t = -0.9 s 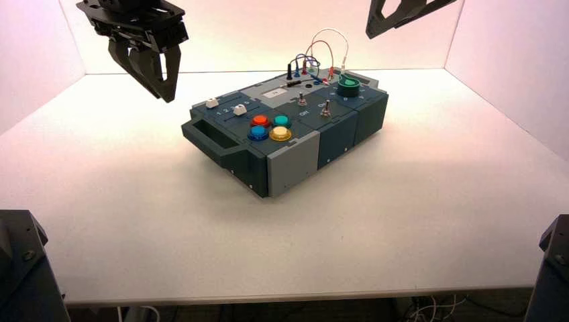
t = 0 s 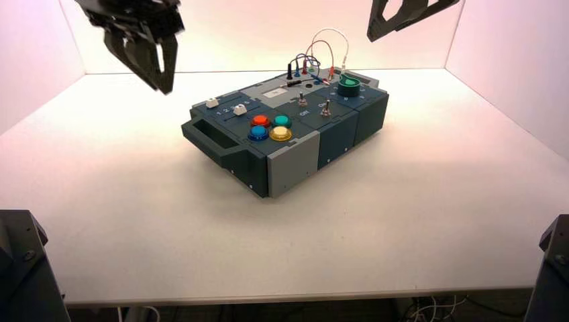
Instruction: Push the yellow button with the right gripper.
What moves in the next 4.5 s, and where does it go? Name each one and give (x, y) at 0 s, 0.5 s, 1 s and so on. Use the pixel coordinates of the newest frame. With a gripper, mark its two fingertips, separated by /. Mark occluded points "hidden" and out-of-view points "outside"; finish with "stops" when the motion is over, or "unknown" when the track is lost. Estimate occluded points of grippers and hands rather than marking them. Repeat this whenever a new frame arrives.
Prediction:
robot's left gripper: (148, 81)/(170, 93) (108, 21)/(157, 38) (105, 15)/(155, 32) (104, 11)/(154, 28) (104, 11)/(154, 28) (104, 10)/(154, 27) (104, 12)/(154, 29) (106, 16)/(155, 33) (111, 28)/(159, 45) (113, 37)/(160, 55)
robot's right gripper: (364, 35)/(421, 16) (325, 49)/(355, 38) (297, 80)/(298, 79) (288, 111)/(289, 111) (288, 116)/(288, 116) (286, 126)/(286, 126) (285, 127)/(285, 127) (282, 111)/(283, 111) (294, 27)/(319, 19) outside

